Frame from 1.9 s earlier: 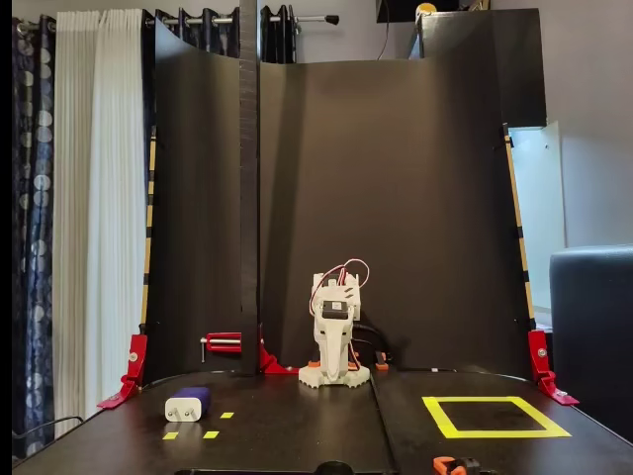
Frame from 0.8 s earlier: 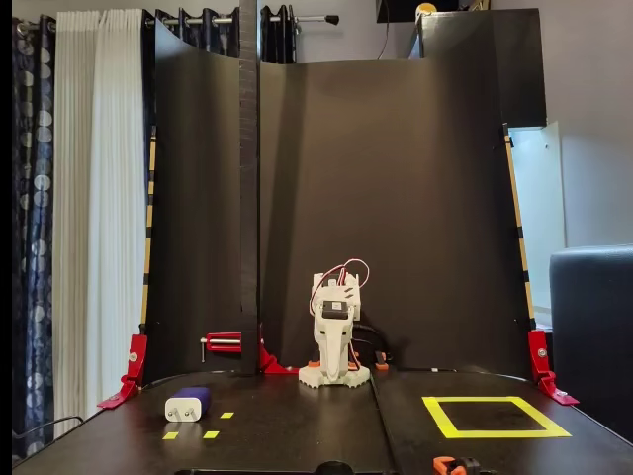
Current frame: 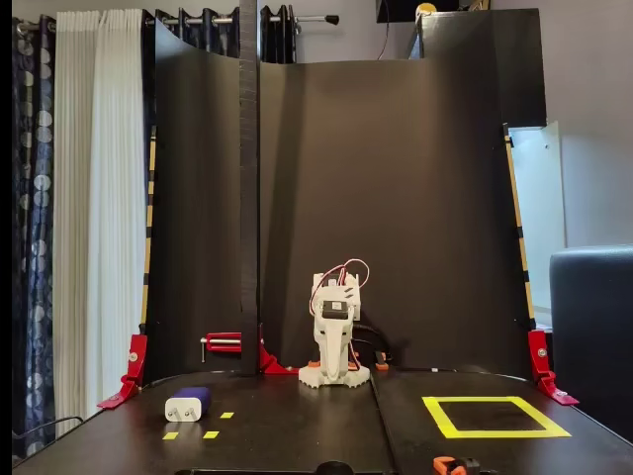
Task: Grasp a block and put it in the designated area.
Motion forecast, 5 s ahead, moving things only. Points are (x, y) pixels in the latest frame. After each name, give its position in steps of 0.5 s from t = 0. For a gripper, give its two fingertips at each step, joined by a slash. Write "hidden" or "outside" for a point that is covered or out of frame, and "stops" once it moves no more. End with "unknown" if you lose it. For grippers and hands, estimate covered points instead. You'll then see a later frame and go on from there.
gripper: (336, 384)/(336, 384) (336, 384)/(336, 384) (330, 384)/(330, 384) (316, 340)/(316, 339) (301, 328)/(302, 328) (267, 334)/(268, 334) (218, 359)/(219, 359) (187, 369)/(188, 369) (175, 377)/(193, 380) (169, 386)/(213, 395) (172, 404)/(217, 410)

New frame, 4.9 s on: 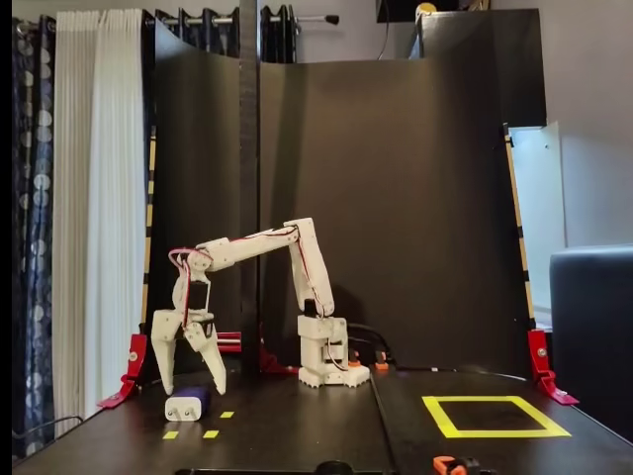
blue and white charger: (188, 404) (186, 404) (184, 405) (195, 392) (210, 376) (263, 382) (347, 380) (419, 373) (435, 383) (450, 393) (466, 403)
gripper: (172, 400)/(217, 406) (171, 413)/(216, 419) (170, 415)/(201, 419) (177, 400)/(208, 403) (194, 387)/(227, 390) (244, 397)/(280, 400) (335, 396)/(373, 397) (404, 386)/(440, 386) (434, 382)/(468, 381) (442, 401)/(475, 401) (447, 413)/(480, 414)

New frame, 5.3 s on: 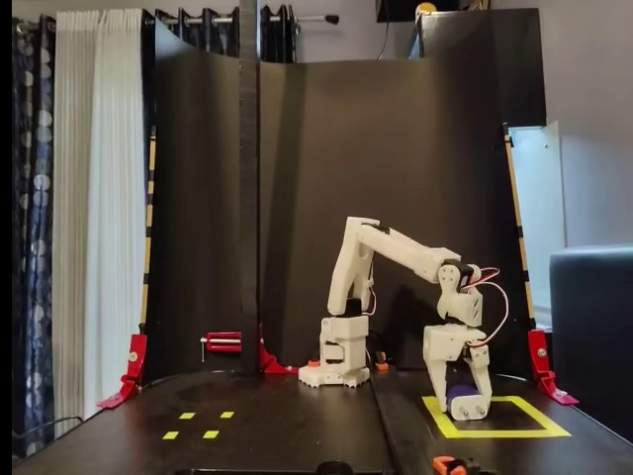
gripper: (445, 417)/(478, 418) (448, 416)/(495, 417) (441, 405)/(488, 407) (445, 383)/(493, 382) (442, 373)/(490, 370) (403, 351)/(414, 350) (350, 310)/(350, 310) (325, 293)/(325, 293) (322, 299)/(322, 299) (333, 349)/(333, 349) (340, 374)/(340, 374)

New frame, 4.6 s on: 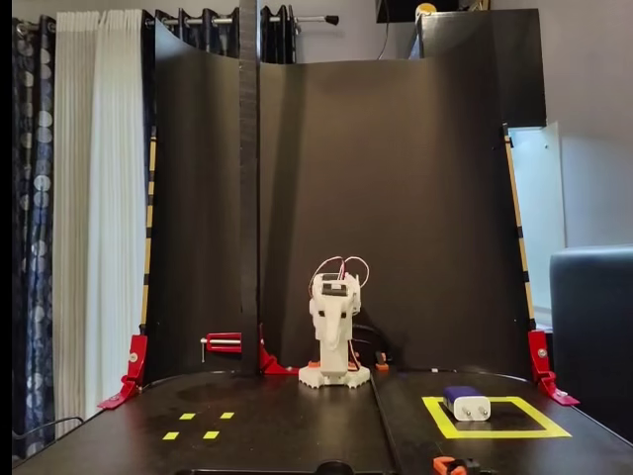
gripper: (335, 353)/(335, 353) (340, 377)/(340, 377) (340, 384)/(340, 384) stops

